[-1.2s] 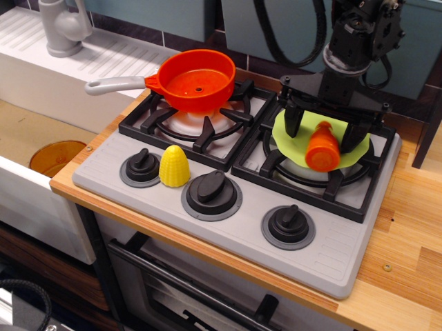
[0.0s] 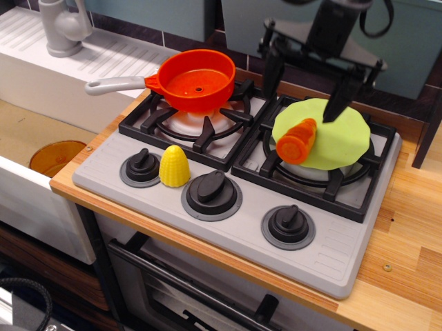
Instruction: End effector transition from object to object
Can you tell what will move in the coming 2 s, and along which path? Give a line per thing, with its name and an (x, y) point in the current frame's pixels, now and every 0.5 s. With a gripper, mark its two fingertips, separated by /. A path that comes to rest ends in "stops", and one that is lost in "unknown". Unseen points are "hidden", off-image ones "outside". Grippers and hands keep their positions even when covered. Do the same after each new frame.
orange toy carrot: (296, 143) (309, 147) (305, 147) (313, 148) (316, 148)
black robot gripper: (267, 97)/(325, 122) (216, 95)/(273, 121) (166, 122)/(220, 146) (151, 146)/(201, 169) (155, 154)/(202, 174)

